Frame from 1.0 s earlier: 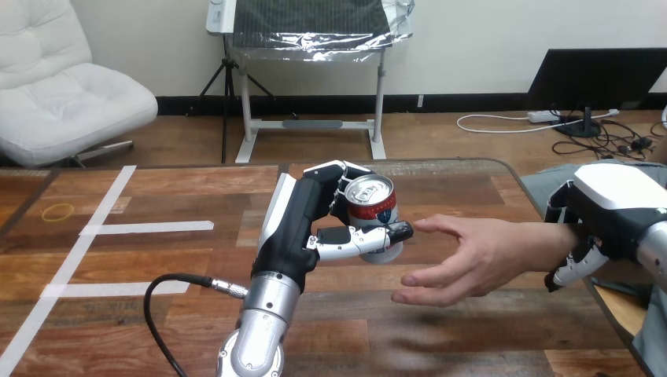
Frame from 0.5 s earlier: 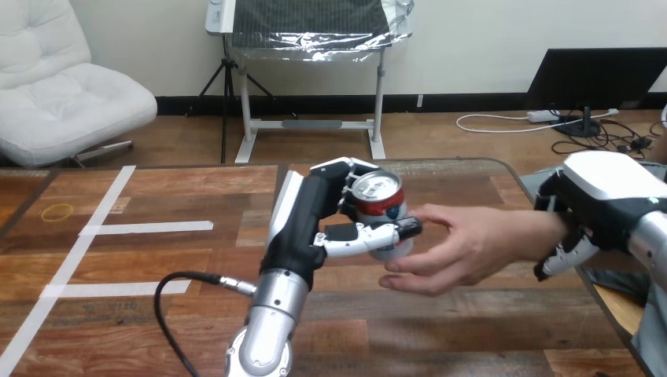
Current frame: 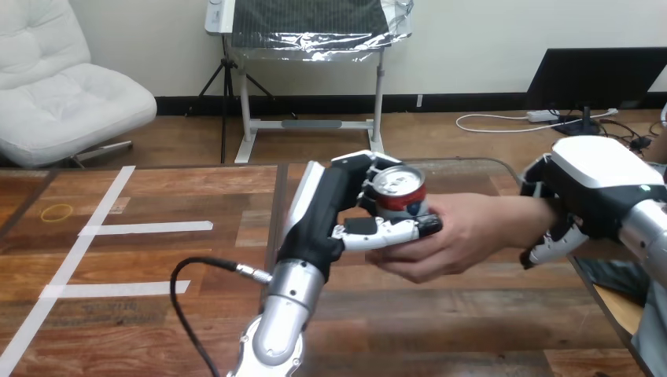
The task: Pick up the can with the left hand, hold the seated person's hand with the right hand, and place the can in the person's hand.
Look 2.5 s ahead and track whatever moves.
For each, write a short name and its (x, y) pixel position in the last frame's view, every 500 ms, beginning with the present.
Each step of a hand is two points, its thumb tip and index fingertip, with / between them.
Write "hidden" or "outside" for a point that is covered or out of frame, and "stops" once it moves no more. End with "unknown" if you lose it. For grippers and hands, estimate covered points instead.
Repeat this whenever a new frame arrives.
right robot hand: (526, 261)/(525, 202) (518, 258)/(517, 199) (514, 260)/(512, 201) (516, 263)/(511, 203) (525, 271)/(511, 202) (532, 278)/(504, 194)
human hand: (400, 202)/(367, 256) (401, 201)/(373, 247) (396, 205)/(367, 248) (396, 209)/(366, 252) (403, 214)/(371, 256) (407, 219)/(376, 259)

